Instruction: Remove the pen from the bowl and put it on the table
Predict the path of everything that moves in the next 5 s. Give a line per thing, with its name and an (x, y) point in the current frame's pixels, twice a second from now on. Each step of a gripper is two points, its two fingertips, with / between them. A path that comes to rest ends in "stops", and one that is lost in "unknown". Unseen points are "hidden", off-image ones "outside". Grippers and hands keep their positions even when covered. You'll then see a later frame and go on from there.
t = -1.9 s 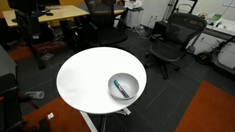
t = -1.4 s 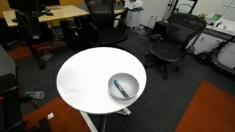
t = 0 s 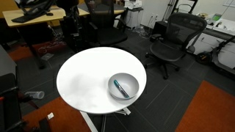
gripper: (80, 39)/(80, 27) (95, 46)/(100, 33) (104, 54)/(114, 42) (108, 66)/(123, 55) (110, 72)/(126, 63) (110, 75)/(125, 66) (113, 83)/(128, 75) (114, 85)/(128, 78) (114, 88)/(128, 81) (115, 90)/(128, 84) (116, 93)/(128, 87)

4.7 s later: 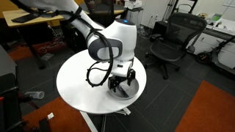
teal and black marker pen: (122, 89) (122, 89) (123, 89) (123, 88) (123, 78) (119, 68) (112, 60) (104, 56) (101, 61) (103, 65) (104, 65)
gripper: (115, 91)/(128, 85) (118, 93)/(127, 89) (122, 92)/(125, 91) (123, 90)/(126, 89) (125, 81)/(127, 80) (121, 72)/(124, 70) (114, 64)/(116, 62) (106, 59)/(107, 57) (103, 63)/(103, 62) (104, 67)/(105, 64) (104, 68)/(106, 60)

